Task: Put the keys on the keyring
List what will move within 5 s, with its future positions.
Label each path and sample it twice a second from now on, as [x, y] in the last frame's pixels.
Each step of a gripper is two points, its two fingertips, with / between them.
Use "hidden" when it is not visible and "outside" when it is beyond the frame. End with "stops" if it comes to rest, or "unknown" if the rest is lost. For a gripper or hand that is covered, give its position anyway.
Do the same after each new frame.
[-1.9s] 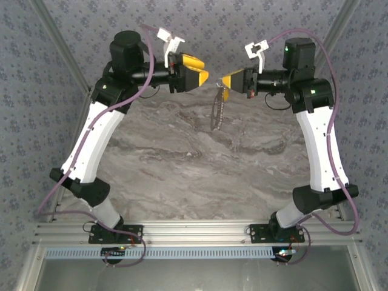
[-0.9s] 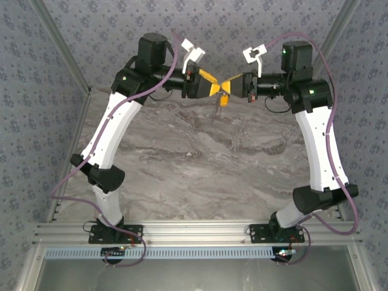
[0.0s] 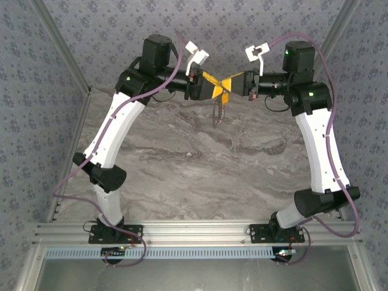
large metal keyring with small rings: [218, 108] [219, 107] [219, 105] [219, 101] [220, 92] [216, 93] [204, 90] [198, 86] [202, 80] [204, 78] [203, 76]
key with yellow tag: [225, 98] [223, 100] [224, 97] [224, 90] [225, 81] [225, 85] [214, 87] [208, 84] [209, 72] [209, 67] [208, 67]
robot's left gripper: [220, 86]/[221, 91] [219, 84]/[221, 88] [219, 86]/[219, 87] [219, 78]/[219, 78] [220, 68]/[220, 68] [221, 69]/[221, 69] [214, 69]/[214, 69] [211, 69]/[211, 69] [206, 57]/[206, 57] [202, 51]/[202, 51] [202, 51]/[202, 51]
robot's right gripper: [223, 83]/[223, 83] [222, 85]/[222, 85] [221, 85]/[222, 85] [243, 74]/[245, 75] [230, 77]/[230, 77] [223, 80]/[223, 80] [215, 84]/[215, 84] [203, 85]/[203, 85] [227, 80]/[229, 81] [241, 53]/[244, 57] [214, 53]/[217, 55]

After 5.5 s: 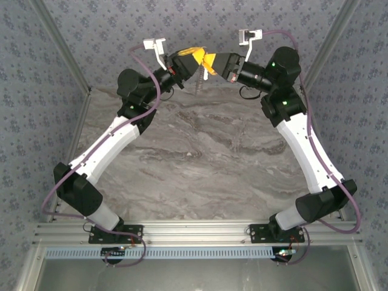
key with yellow tag: [209, 68] [209, 70] [208, 63] [206, 59] [206, 59] [207, 60] [206, 61] [204, 63] [205, 61] stops
robot's left gripper: [202, 50]/[202, 50] [202, 50]/[202, 50] [199, 43]/[199, 43] [198, 43]/[198, 43] [198, 43]/[198, 43] [200, 43]/[200, 43] [200, 43]/[200, 43] [199, 43]/[199, 43] [199, 43]/[199, 43] [197, 41]/[197, 41] [197, 41]/[197, 41]
robot's right gripper: [205, 58]/[205, 58] [205, 61]/[205, 61] [202, 70]/[202, 70] [198, 75]/[198, 75] [211, 79]/[213, 81] [214, 59]/[217, 60] [205, 60]/[206, 60] [202, 64]/[202, 64] [198, 66]/[198, 66] [229, 65]/[231, 66] [221, 38]/[223, 38]

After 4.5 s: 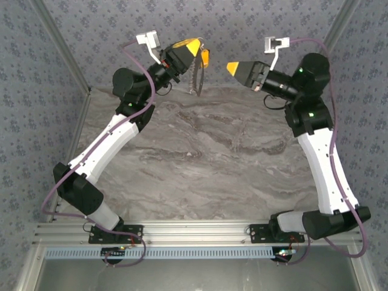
large metal keyring with small rings: [197, 71] [202, 70] [202, 69] [203, 69] [203, 71] [206, 78] [212, 91] [211, 102] [207, 102] [209, 101] [207, 104]
key with yellow tag: [205, 58] [203, 58] [204, 58] [204, 59] [206, 59] [210, 66] [217, 79] [218, 91] [215, 91] stops
robot's left gripper: [197, 41]/[197, 41] [197, 41]/[197, 41] [197, 41]/[197, 41] [197, 41]/[197, 41] [198, 40]/[198, 40] [196, 41]/[200, 46] [188, 46]/[196, 55] [202, 64]/[205, 69] [205, 67]/[207, 72] [210, 69]/[211, 72] [212, 72]/[213, 74]
robot's right gripper: [228, 66]/[230, 66] [222, 38]/[224, 38] [206, 39]/[208, 39] [204, 41]/[205, 41] [204, 40]/[204, 40] [215, 46]/[215, 46] [223, 65]/[224, 64] [217, 77]/[218, 77] [216, 77]/[216, 76] stops

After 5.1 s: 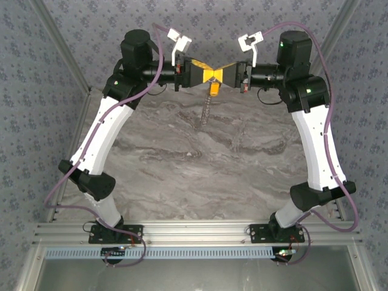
large metal keyring with small rings: [206, 105] [210, 97] [210, 87] [210, 81] [208, 81] [199, 77] [191, 73] [203, 72] [203, 71] [200, 68] [207, 66]
key with yellow tag: [215, 89] [218, 89] [217, 75] [218, 71] [214, 73] [208, 71] [202, 68] [207, 62] [210, 56] stops
robot's left gripper: [213, 73]/[213, 74] [214, 71]/[214, 71] [212, 52]/[212, 52] [212, 51]/[212, 51] [208, 50]/[208, 50] [206, 50]/[206, 50] [203, 43]/[203, 43] [204, 43]/[204, 43] [200, 36]/[200, 36] stops
robot's right gripper: [215, 74]/[215, 74] [233, 64]/[235, 63] [227, 63]/[228, 62] [216, 68]/[217, 68] [213, 71]/[213, 71] [207, 72]/[207, 72] [198, 62]/[198, 62] [207, 64]/[207, 65] [236, 63]/[236, 65] [231, 34]/[231, 35] [211, 38]/[212, 39]

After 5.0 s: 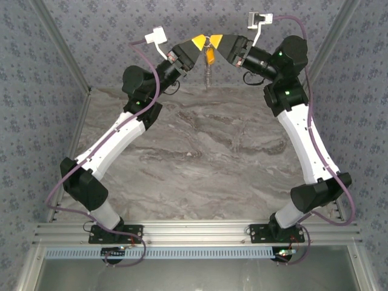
large metal keyring with small rings: [207, 66] [204, 70] [212, 78] [214, 92] [212, 97] [215, 97] [217, 97] [217, 95] [216, 90] [216, 84] [214, 80]
key with yellow tag: [210, 56] [208, 59] [219, 70] [224, 84] [224, 88] [224, 89] [225, 88] [225, 87] [225, 82] [224, 76] [223, 71]
robot's left gripper: [203, 37]/[203, 37] [203, 37]/[203, 37] [199, 44]/[203, 46] [202, 50]/[206, 55] [212, 67]/[215, 70] [214, 70]/[216, 73] [216, 70]/[218, 72] [219, 71]/[219, 71] [221, 63]/[221, 63] [221, 55]/[221, 55] [218, 51]/[218, 51]
robot's right gripper: [211, 38]/[212, 39] [208, 41]/[208, 41] [218, 55]/[218, 55] [220, 71]/[220, 71] [220, 74]/[220, 74] [220, 75]/[220, 74] [220, 73]/[221, 73] [221, 72]/[221, 72] [234, 63]/[234, 64] [227, 65]/[227, 65] [221, 68]/[221, 68]

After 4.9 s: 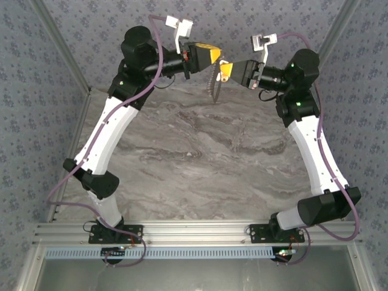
large metal keyring with small rings: [215, 79] [210, 83] [200, 70] [212, 69] [213, 69] [213, 68] [211, 67] [217, 71] [229, 79] [218, 99] [217, 102]
key with yellow tag: [224, 71] [218, 72] [210, 70] [214, 60] [215, 60] [216, 59] [216, 58] [221, 62] [230, 70] [227, 88] [224, 93]
robot's left gripper: [219, 51]/[219, 51] [214, 51]/[214, 51] [211, 48]/[211, 48] [209, 40]/[209, 40] [209, 37]/[209, 37] [210, 37]/[210, 37] [210, 37]/[210, 37] [210, 37]/[210, 37] [196, 42]/[202, 46] [208, 57]/[212, 62] [215, 69]/[218, 73]
robot's right gripper: [222, 68]/[222, 68] [216, 69]/[216, 69] [207, 67]/[207, 67] [229, 74]/[230, 76] [242, 44]/[243, 45] [225, 37]/[226, 38] [218, 38]/[219, 38] [215, 40]/[215, 40] [230, 57]/[230, 57] [227, 77]/[227, 77] [225, 79]/[226, 78]

